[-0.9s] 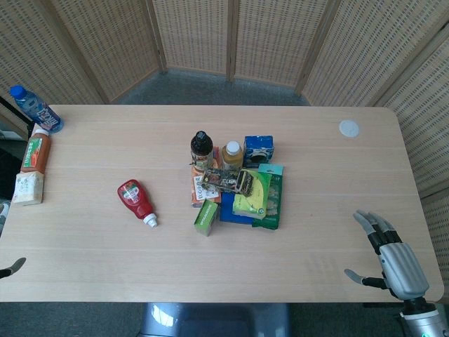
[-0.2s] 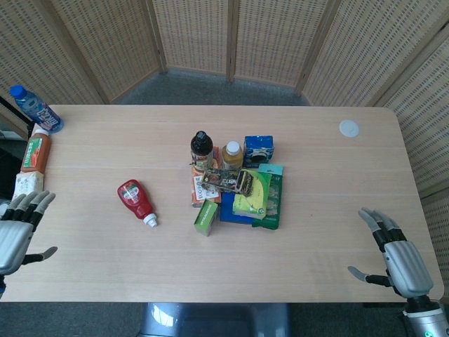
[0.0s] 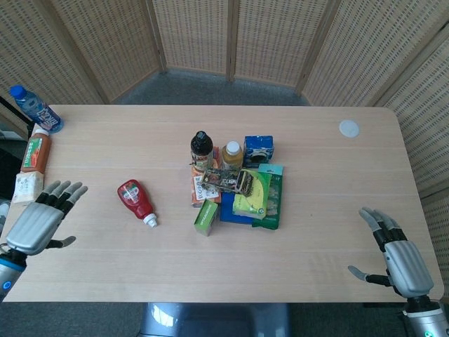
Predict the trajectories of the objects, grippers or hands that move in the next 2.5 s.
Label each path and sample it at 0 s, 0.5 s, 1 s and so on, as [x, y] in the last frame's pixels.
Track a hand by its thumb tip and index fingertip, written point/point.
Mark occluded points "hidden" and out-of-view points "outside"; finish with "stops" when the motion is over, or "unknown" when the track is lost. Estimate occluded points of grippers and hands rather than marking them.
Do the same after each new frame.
red ketchup bottle: [137, 201] [137, 201] [137, 201] [138, 200] [136, 202] [123, 190]
left robot hand: [74, 238]/[87, 187] [101, 222]/[128, 184] [120, 217]/[149, 184] [134, 216]/[162, 185] [134, 213]/[158, 194] [130, 202]/[152, 183]
right robot hand: [349, 267]/[360, 211] [355, 263]/[369, 206] [358, 257]/[374, 201] [360, 254]/[377, 199] stops

